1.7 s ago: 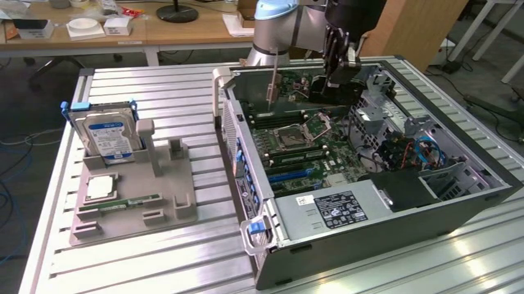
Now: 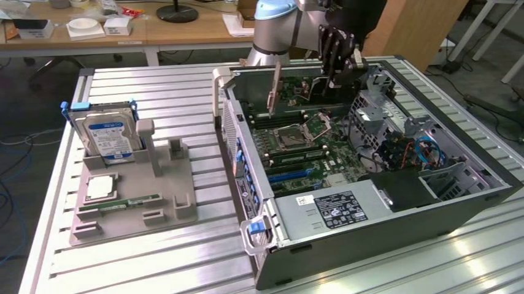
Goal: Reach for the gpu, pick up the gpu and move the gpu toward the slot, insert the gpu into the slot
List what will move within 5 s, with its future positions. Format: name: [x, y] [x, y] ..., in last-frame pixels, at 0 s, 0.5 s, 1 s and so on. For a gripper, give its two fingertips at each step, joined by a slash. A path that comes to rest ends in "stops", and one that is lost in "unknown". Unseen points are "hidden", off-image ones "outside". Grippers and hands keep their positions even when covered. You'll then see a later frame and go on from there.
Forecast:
graphics card: [314, 91] [314, 92] [314, 94] [314, 96] [314, 97] [314, 98] [314, 99] [314, 100] [314, 101] [313, 103] [312, 106]
gripper: [323, 90]/[327, 96] [324, 90]/[327, 97] [324, 91]/[327, 97] [323, 93]/[326, 99] [322, 97]/[325, 103] [321, 99]/[324, 105] [321, 100]/[325, 106] [322, 100]/[325, 106] [323, 101]/[326, 107] [322, 103]/[325, 109] [320, 107]/[324, 113]

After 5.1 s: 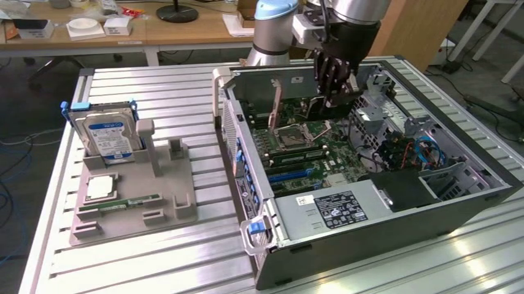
graphics card: [312, 107] [311, 109] [310, 112] [309, 116] [307, 118] [306, 121] [305, 125] [304, 129] [304, 134] [305, 139] [302, 142]
gripper: [320, 108]/[324, 114] [319, 110]/[323, 116] [318, 112]/[322, 118] [317, 116]/[321, 122] [314, 118]/[318, 124] [315, 121]/[318, 127] [317, 125]/[320, 131] [314, 129]/[317, 135] [309, 133]/[312, 139] [310, 138]/[314, 144] [309, 141]/[312, 148]

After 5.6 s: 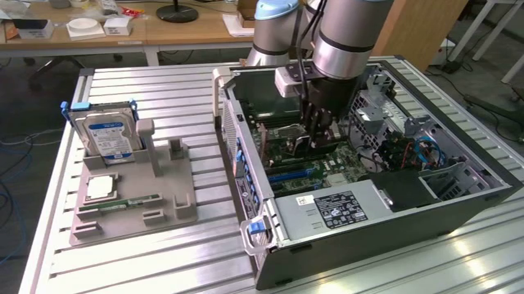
graphics card: [299, 145] [298, 147] [297, 149] [296, 151] [296, 152] [296, 152] [296, 153] [294, 155] [293, 157] stops
gripper: [307, 145]/[310, 151] [305, 147]/[309, 154] [303, 149]/[306, 156] [302, 152]/[305, 159] [302, 153]/[305, 160] [302, 154]/[306, 160] [302, 154]/[305, 161] [302, 156]/[306, 162] [301, 158]/[304, 165] stops

